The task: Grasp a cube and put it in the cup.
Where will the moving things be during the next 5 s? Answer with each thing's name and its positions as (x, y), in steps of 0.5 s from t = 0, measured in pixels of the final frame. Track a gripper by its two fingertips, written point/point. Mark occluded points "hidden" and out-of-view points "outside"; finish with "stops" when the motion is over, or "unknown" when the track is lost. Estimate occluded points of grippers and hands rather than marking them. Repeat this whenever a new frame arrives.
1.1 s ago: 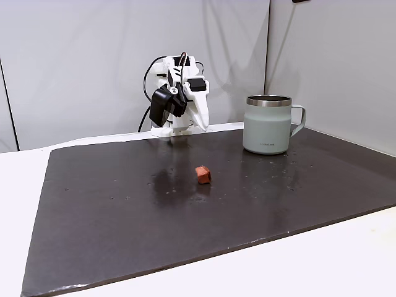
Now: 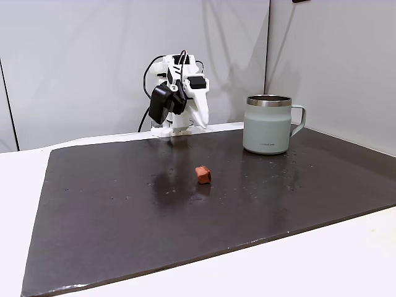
white gripper: (205, 129)/(204, 128) (208, 102)/(206, 102) (207, 87)/(205, 87) (207, 101)/(205, 101) (214, 111)/(212, 110) (215, 117)/(213, 117) (212, 120)/(210, 121) (207, 126)/(205, 127) (205, 141)/(203, 140) (203, 165)/(201, 160) (204, 176)/(201, 169)

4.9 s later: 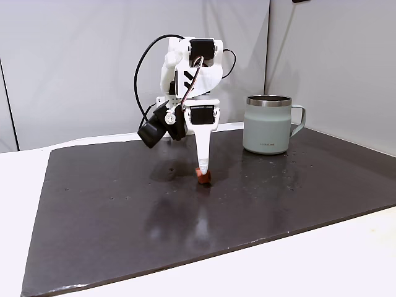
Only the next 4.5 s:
red-brown cube: (203, 175) (203, 175) (203, 175) (202, 175) (207, 140) (204, 81) (220, 63) (235, 69) (251, 75) (260, 79)
white gripper: (204, 174)/(201, 167) (204, 185)/(200, 176) (204, 187)/(200, 176) (203, 183)/(200, 176) (207, 148)/(205, 142) (204, 86)/(202, 84) (222, 66)/(217, 65) (240, 72)/(232, 72) (258, 79)/(247, 80) (269, 84)/(256, 84)

